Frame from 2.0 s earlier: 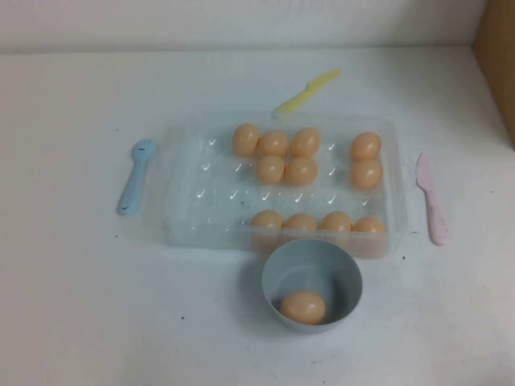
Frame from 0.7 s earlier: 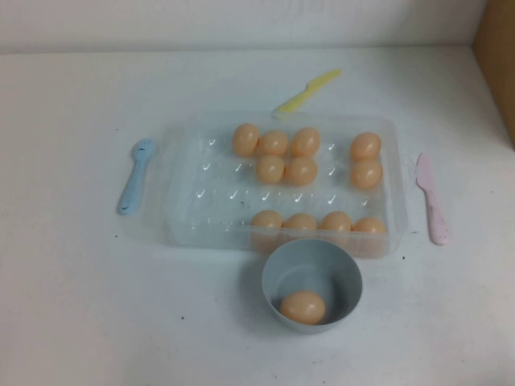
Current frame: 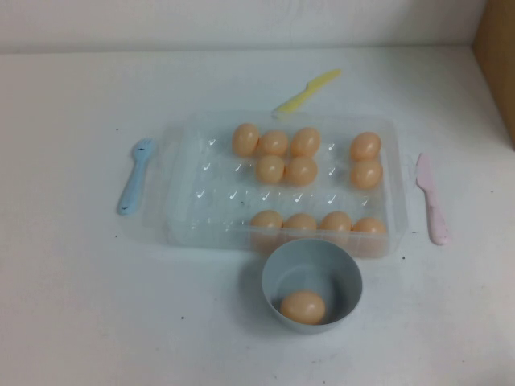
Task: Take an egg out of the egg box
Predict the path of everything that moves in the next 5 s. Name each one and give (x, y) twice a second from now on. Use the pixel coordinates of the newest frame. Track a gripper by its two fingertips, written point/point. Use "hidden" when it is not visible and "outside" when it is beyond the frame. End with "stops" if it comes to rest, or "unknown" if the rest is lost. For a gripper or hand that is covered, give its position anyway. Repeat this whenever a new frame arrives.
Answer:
robot's left gripper: outside outside (63, 254)/(63, 254) (148, 215)/(148, 215) (220, 152)/(220, 152) (237, 130)/(250, 139) (237, 124)/(264, 140) (233, 127)/(256, 140) (237, 138)/(256, 147) (238, 104)/(256, 116) (259, 173)/(278, 193)

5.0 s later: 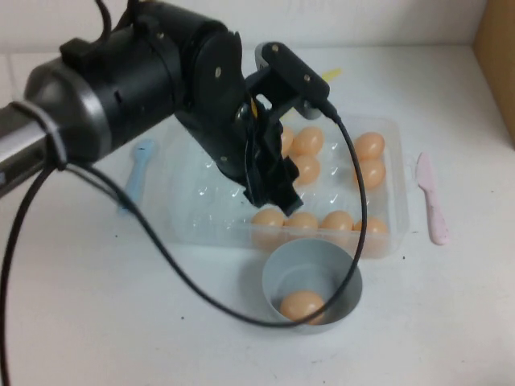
robot's left gripper: (259, 173)/(278, 193) (279, 232)/(299, 251) (287, 249)/(316, 276) (298, 189)/(302, 192) (217, 160)/(217, 161) (197, 190)/(197, 190) (152, 223)/(152, 224) (26, 265)/(26, 265) outside outside outside

